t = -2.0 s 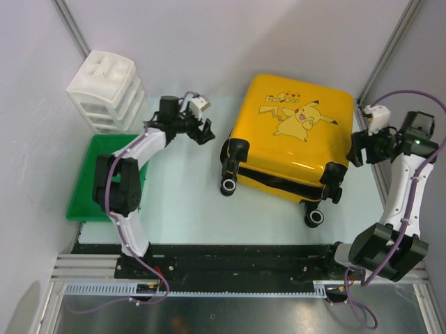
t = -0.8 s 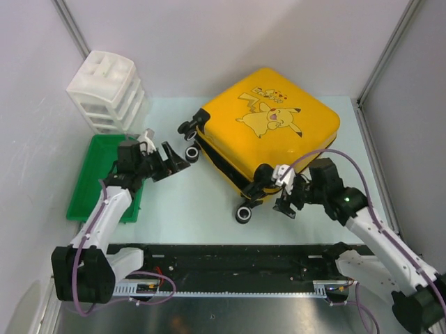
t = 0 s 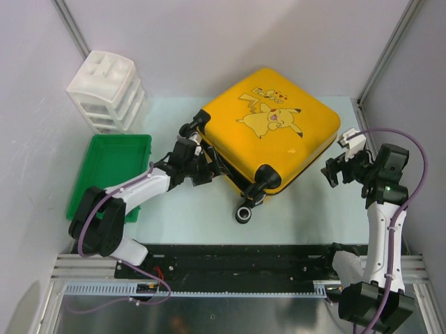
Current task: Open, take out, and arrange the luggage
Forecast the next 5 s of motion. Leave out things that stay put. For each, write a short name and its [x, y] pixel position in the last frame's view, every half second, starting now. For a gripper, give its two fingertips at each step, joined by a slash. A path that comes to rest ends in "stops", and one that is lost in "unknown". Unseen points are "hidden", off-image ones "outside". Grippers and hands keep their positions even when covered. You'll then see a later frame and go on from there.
yellow suitcase: [266, 135] [266, 135] [271, 138] [283, 149] [293, 148] [295, 146] [295, 146] [295, 146] [295, 146] [298, 147] [301, 149]
robot's left gripper: [212, 179]/[228, 172] [219, 179]/[233, 172] [225, 174]/[225, 174] [217, 160]/[218, 160] [232, 102]/[245, 118] [172, 107]/[189, 108] [212, 147]/[223, 141] [228, 121]/[240, 112] [202, 107]/[216, 100] [193, 159]/[208, 152] [204, 186]/[219, 181]
robot's right gripper: [322, 169]/[341, 156] [328, 171]/[347, 159] [346, 166]/[369, 157] [358, 170]/[381, 163] [350, 188]/[371, 176] [349, 195]/[368, 179] [337, 198]/[354, 179] [362, 195]/[380, 187] [367, 153]/[389, 147] [367, 89]/[385, 86] [338, 112]/[349, 109]

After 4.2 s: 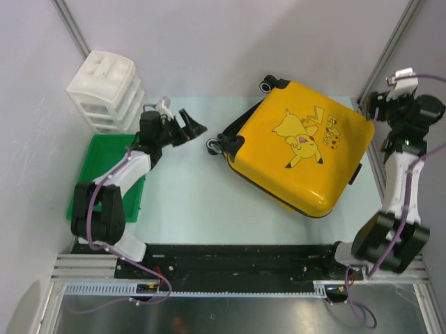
yellow suitcase: [295, 146] [299, 148] [303, 149] [307, 151] stops
robot's left gripper: [191, 135]/[206, 128] [198, 175]/[212, 169] [211, 184]/[224, 178] [232, 143]/[244, 137] [225, 146]/[237, 141] [227, 167]/[239, 160] [236, 164]/[248, 158] [250, 147]/[260, 143] [242, 149]/[246, 144] [245, 151]/[246, 144] [249, 152]/[250, 143]
robot's right gripper: [368, 100]/[390, 94] [356, 90]/[372, 88] [336, 122]/[344, 119] [359, 159]/[370, 158] [372, 126]/[395, 120] [332, 150]/[349, 138] [304, 177]/[317, 157] [299, 173]/[313, 152] [311, 164]/[328, 147] stops

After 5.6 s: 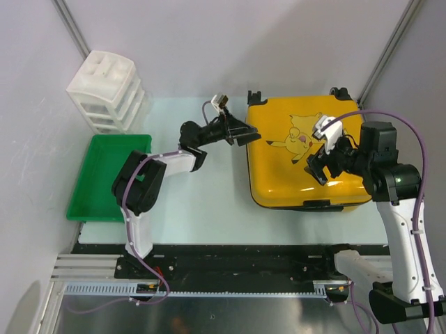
robot's left gripper: [260, 135]/[257, 129] [239, 145]/[240, 138] [256, 142]/[259, 135] [269, 136]/[271, 130] [228, 143]/[233, 135] [230, 92]/[242, 84] [256, 105]/[266, 96] [264, 101]/[269, 94] [265, 95]/[270, 89] [259, 97]/[265, 90] [252, 116]/[258, 109]
robot's right gripper: [305, 168]/[321, 149] [308, 173]/[323, 154] [304, 189]/[315, 169] [306, 196]/[316, 177] [320, 201]/[332, 180] [304, 161]/[325, 145] [303, 152]/[325, 138] [295, 173]/[311, 151] [287, 209]/[292, 187] [296, 211]/[301, 189] [304, 201]/[315, 175]

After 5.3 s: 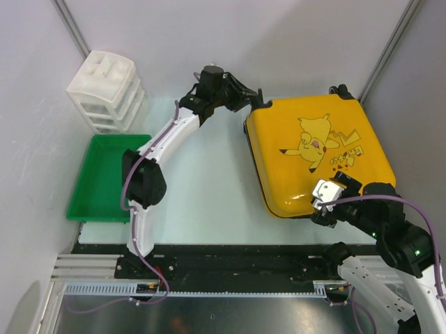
yellow suitcase: [318, 154] [315, 156] [314, 154] [313, 145] [312, 143] [315, 142] [325, 135] [325, 134] [326, 133] [329, 130] [332, 127]
robot's left gripper: [252, 101]/[257, 94] [242, 83]/[253, 74] [216, 161]/[225, 153] [241, 177]/[247, 172] [251, 163]/[253, 154] [255, 154]/[255, 149] [269, 138]/[269, 138] [269, 122]/[269, 122] [277, 104]/[277, 104] [292, 99]/[292, 99] [299, 89]/[299, 89]
robot's right gripper: [314, 204]/[328, 179] [311, 209]/[323, 183] [325, 213]/[338, 192] [318, 188]/[334, 171] [312, 187]/[329, 170] [312, 188]/[328, 171] [315, 189]/[334, 169] [318, 179]/[340, 159] [320, 162]/[346, 140] [298, 154]/[320, 125] [275, 165]/[286, 146]

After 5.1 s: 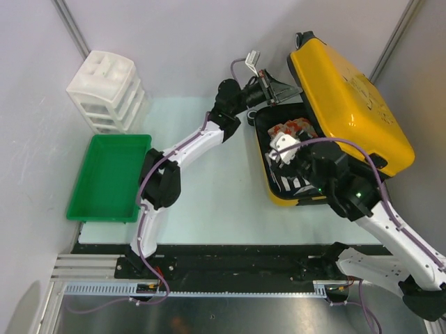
yellow suitcase: [332, 127] [345, 118] [354, 115] stops
green tray: [109, 178] [109, 178] [109, 178] [109, 178] [109, 178] [124, 178] [164, 173] [198, 165] [210, 169] stops
robot's left gripper: [302, 88]/[302, 88] [285, 83]/[291, 81] [240, 127]/[255, 124] [183, 119]/[202, 118] [129, 168]/[151, 165] [148, 181]/[149, 181] [206, 168]/[206, 168] [229, 169]/[233, 168] [227, 157]/[245, 152] [215, 134]/[231, 137] [216, 127]/[233, 132]
robot's right gripper: [282, 157]/[297, 137] [349, 120]/[381, 110] [390, 114]/[429, 110] [357, 137]/[392, 126] [321, 161]/[346, 146] [317, 167]/[342, 152] [317, 174]/[341, 159] [314, 179]/[337, 165] [297, 181]/[307, 170] [282, 186]/[288, 173] [278, 189]/[282, 177]

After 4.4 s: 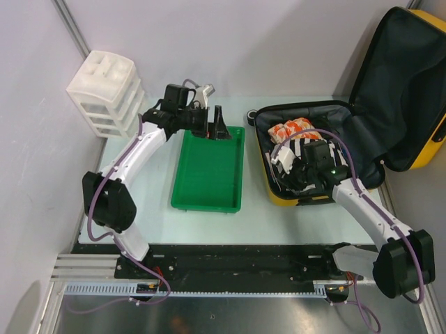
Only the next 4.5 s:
black-and-white striped garment: [307, 164] [307, 164] [307, 161] [309, 159] [309, 159] [309, 159] [303, 160] [272, 166] [241, 171] [214, 176]
robot's left gripper: [215, 134]/[231, 137] [216, 128]/[232, 132] [229, 130]/[244, 135] [259, 143]/[273, 140] [278, 161]/[291, 147] [290, 158]/[296, 151] [283, 154]/[283, 154] [246, 149]/[246, 149] [212, 153]/[212, 153] [189, 168]/[192, 168]
robot's right gripper: [284, 186]/[289, 173] [277, 190]/[283, 175] [285, 173]/[285, 173] [292, 160]/[292, 160] [292, 160]/[292, 160] [291, 161]/[291, 161] [297, 158]/[313, 145] [308, 160]/[326, 152] stops

